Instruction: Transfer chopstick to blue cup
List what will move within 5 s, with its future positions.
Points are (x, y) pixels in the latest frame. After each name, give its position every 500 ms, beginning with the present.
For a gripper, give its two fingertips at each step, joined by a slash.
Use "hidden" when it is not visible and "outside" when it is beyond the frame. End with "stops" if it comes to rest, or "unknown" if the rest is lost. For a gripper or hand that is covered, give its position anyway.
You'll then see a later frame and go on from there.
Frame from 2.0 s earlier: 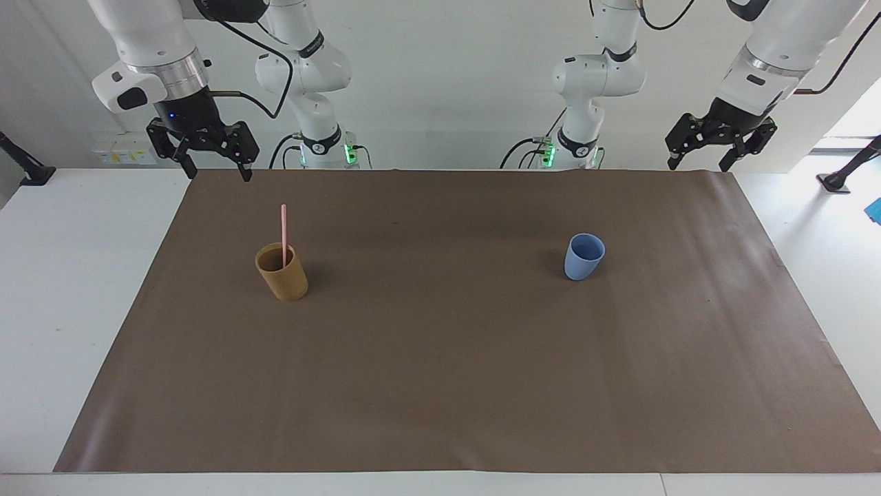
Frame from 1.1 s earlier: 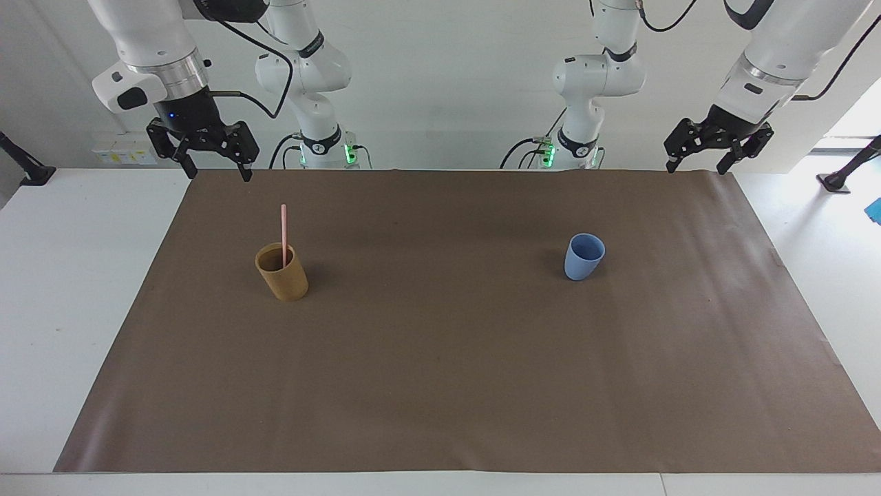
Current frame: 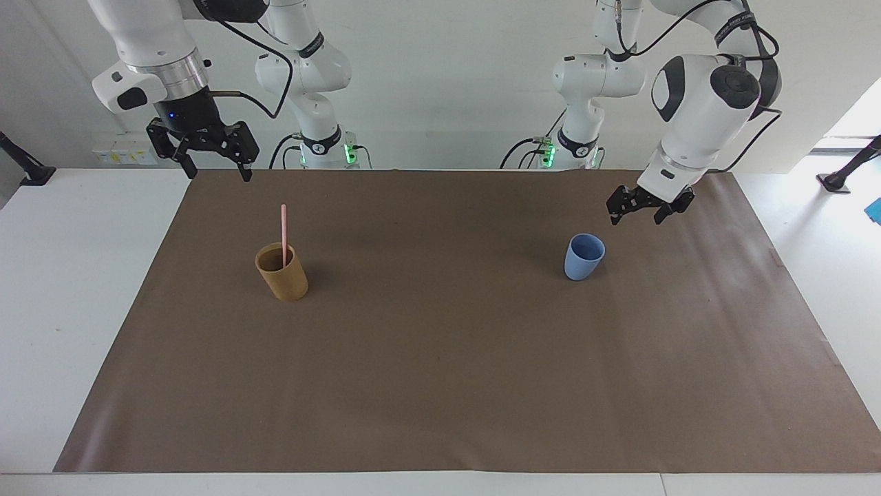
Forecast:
blue cup: (584, 256) (584, 256) (584, 256) (581, 249) (576, 233) (497, 238) (441, 250) (431, 252) stops
robot's left gripper: (616, 223)/(656, 222) (591, 240)/(628, 239) (582, 249)/(610, 249) (595, 251)/(598, 251) (596, 231)/(598, 231) (511, 236)/(513, 236) (454, 247)/(456, 247) (443, 248)/(445, 248) (434, 248)/(454, 249) (483, 250)/(524, 248) (583, 243)/(626, 240)

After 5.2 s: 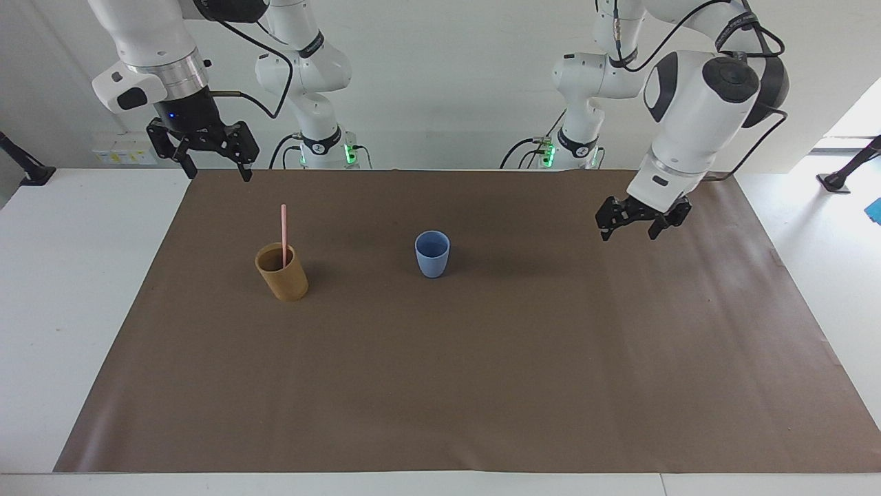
pink chopstick: (285, 245) (285, 245) (285, 245) (285, 245) (285, 245) (286, 248) (290, 247) (293, 212) (363, 200) (419, 201) (426, 222)
robot's left gripper: (608, 238)/(651, 236) (677, 198)/(723, 202) (692, 147)/(741, 152) (684, 144)/(733, 150) stops
robot's right gripper: (195, 175)/(246, 177) (195, 175)/(246, 177) (195, 175)/(246, 177) (208, 173)/(258, 175) (242, 202)/(285, 203) (272, 218)/(294, 218) (281, 213)/(285, 213) (278, 164)/(282, 164) (378, 152)/(381, 152) (423, 161)/(426, 162) (426, 185)/(428, 187)

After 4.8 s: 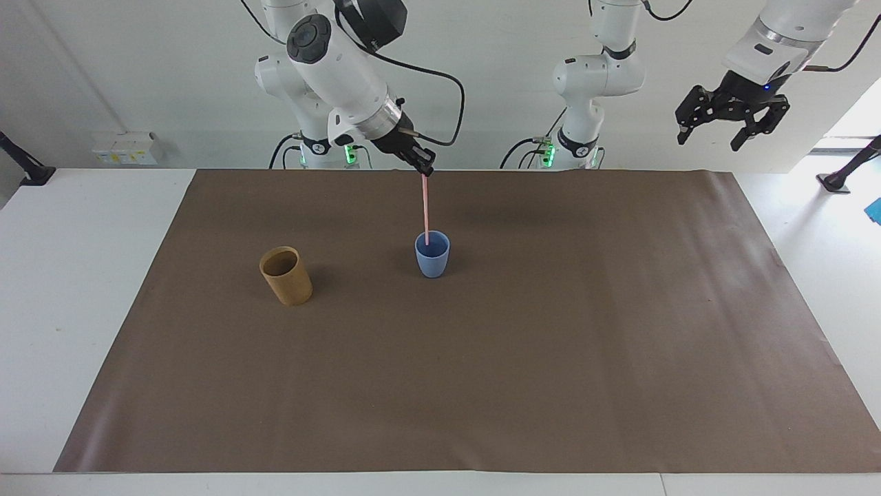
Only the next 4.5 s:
pink chopstick: (425, 211) (427, 235) (440, 229) stops
robot's right gripper: (426, 171)/(429, 173) (428, 202)/(430, 204) (410, 201)/(435, 214) (324, 196)/(363, 204) (246, 155)/(293, 161) (244, 161)/(294, 163) (244, 161)/(294, 164) (244, 161)/(294, 164) (228, 160)/(280, 161) (211, 156)/(263, 158)

